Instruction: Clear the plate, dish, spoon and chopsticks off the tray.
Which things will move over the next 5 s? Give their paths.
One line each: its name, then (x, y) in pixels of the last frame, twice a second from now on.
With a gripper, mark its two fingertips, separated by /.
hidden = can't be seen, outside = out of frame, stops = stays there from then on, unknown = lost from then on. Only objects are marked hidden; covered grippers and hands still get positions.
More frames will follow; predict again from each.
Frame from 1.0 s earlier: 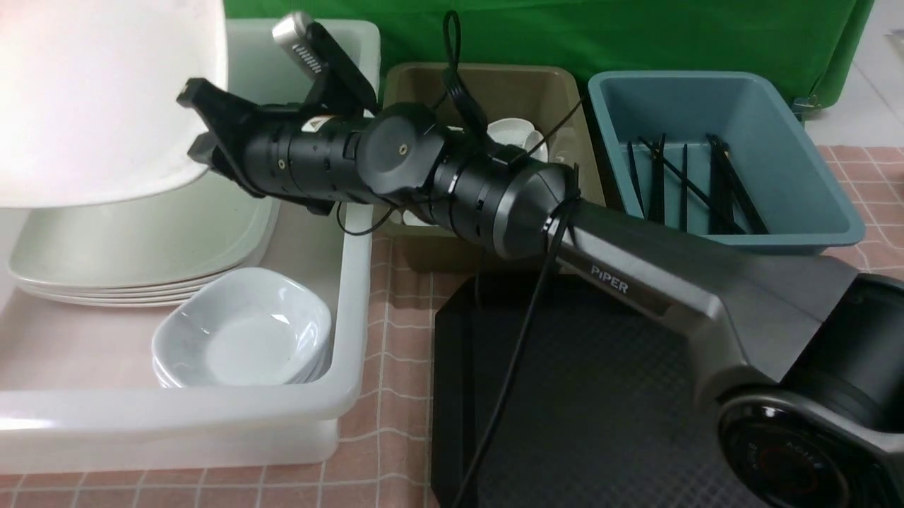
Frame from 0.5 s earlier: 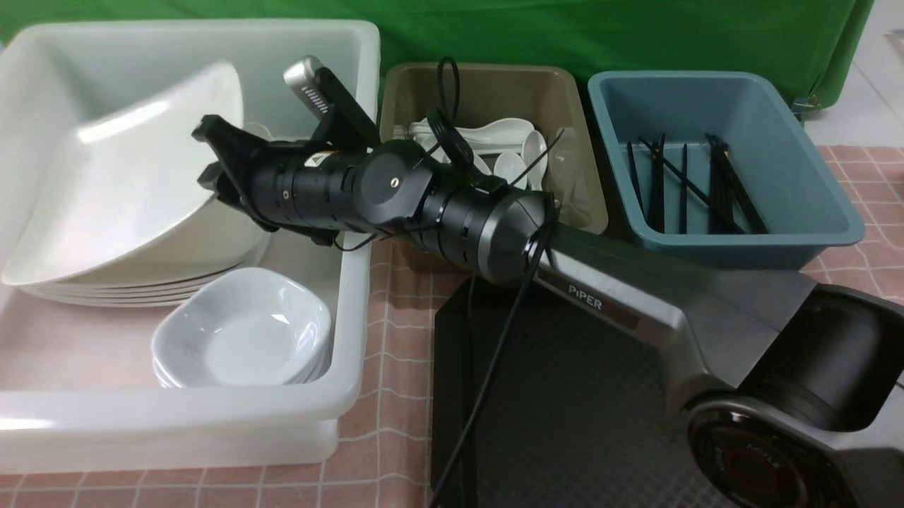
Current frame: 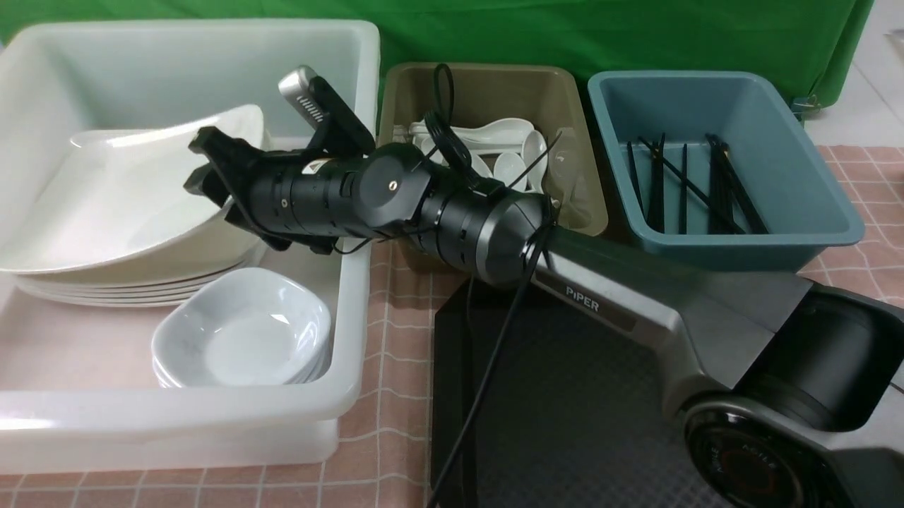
robot's left gripper: outside outside outside outside outside (70, 2)/(72, 2) (74, 30)/(75, 29) (67, 66)/(68, 66) (151, 82)/(152, 82) (144, 330)/(145, 330) (76, 347)/(77, 347)
robot's right gripper: (221, 164)/(259, 194) (214, 156)/(269, 185) outside outside outside outside outside outside outside stops

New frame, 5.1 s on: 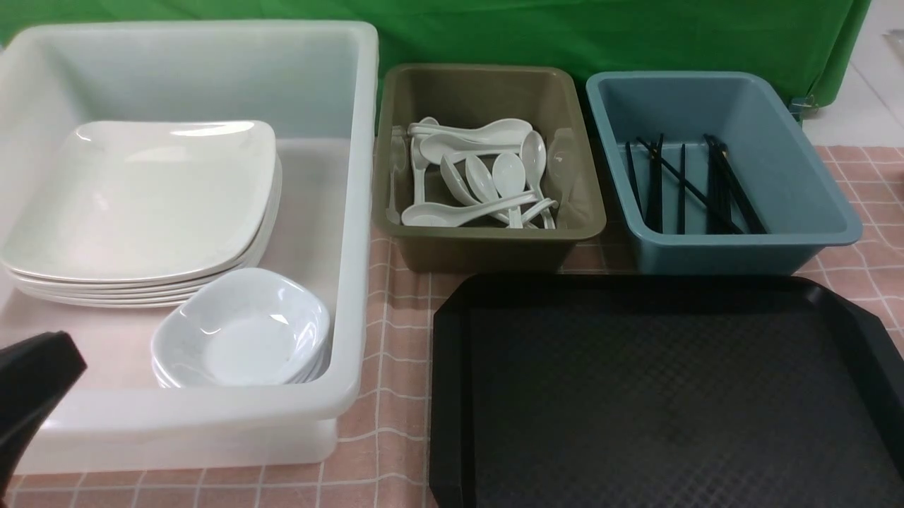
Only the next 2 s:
robot's left gripper: (59, 350)/(60, 350) (11, 368)/(13, 368) (4, 444)/(5, 444) (15, 449)/(16, 449) (16, 449)/(18, 449)

